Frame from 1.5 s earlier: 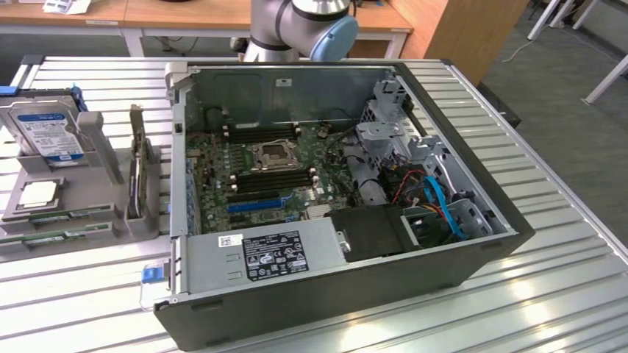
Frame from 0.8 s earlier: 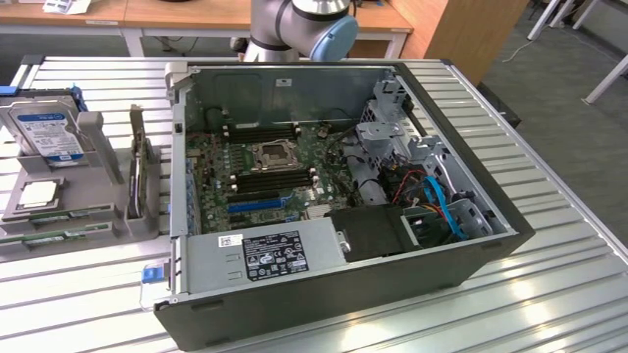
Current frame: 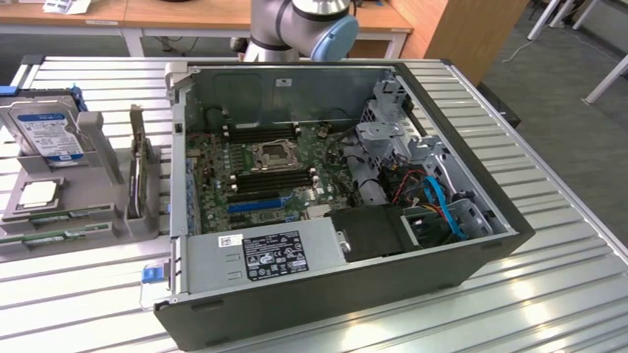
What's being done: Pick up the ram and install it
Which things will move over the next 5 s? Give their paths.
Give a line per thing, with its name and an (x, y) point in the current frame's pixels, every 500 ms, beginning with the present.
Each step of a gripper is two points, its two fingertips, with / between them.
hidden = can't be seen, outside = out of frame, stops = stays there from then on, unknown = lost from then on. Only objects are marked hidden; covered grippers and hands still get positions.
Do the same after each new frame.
black two-finger gripper: outside outside outside outside outside outside outside outside (10, 155)/(17, 140) (14, 160)/(20, 145) (18, 165)/(24, 150)

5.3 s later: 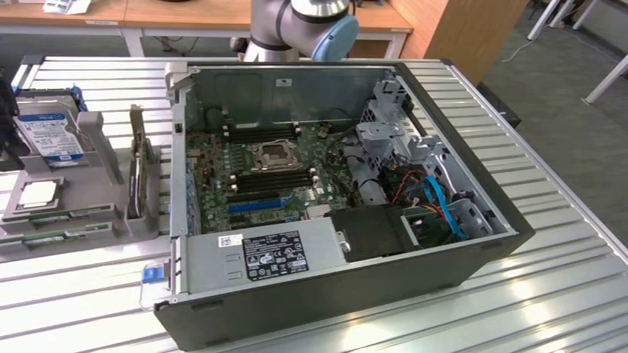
black two-finger gripper: (21, 169)/(27, 153) (24, 174)/(29, 158) (27, 178)/(32, 162) (30, 182)/(35, 167) (33, 187)/(38, 171) (36, 191)/(41, 175) (39, 195)/(44, 179) (41, 199)/(46, 183) (41, 201)/(46, 185) (40, 204)/(45, 188) (40, 207)/(45, 190)

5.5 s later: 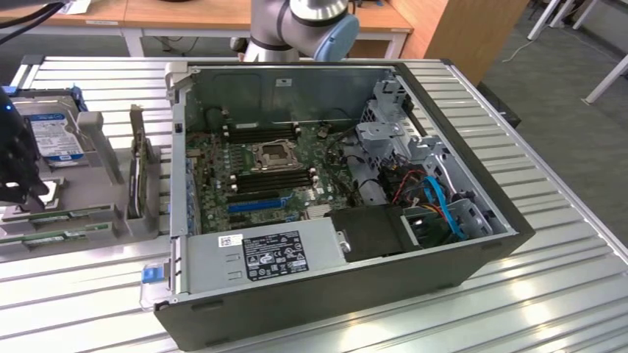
black two-finger gripper: (39, 210)/(44, 192) (38, 212)/(43, 195) (38, 215)/(42, 198) (37, 218)/(42, 201) (37, 220)/(42, 203) (39, 223)/(43, 206) (40, 227)/(45, 209) (42, 230)/(47, 212) (45, 233)/(49, 215) (47, 236)/(51, 218) (48, 237)/(52, 220)

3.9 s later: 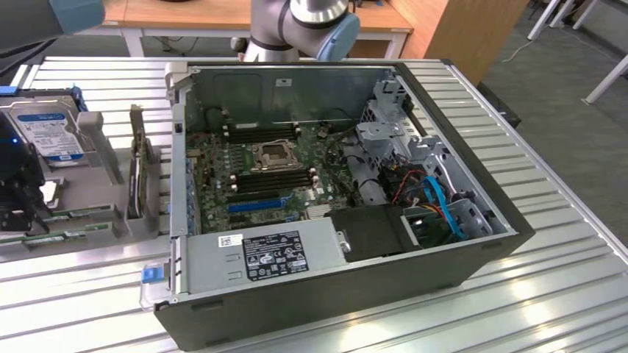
black two-finger gripper: (44, 232)/(48, 215) (47, 235)/(51, 218) (48, 237)/(52, 220) (49, 237)/(53, 220) (52, 237)/(56, 220) (54, 237)/(58, 220) (57, 236)/(61, 219) (62, 236)/(66, 219) (68, 235)/(72, 218) stops

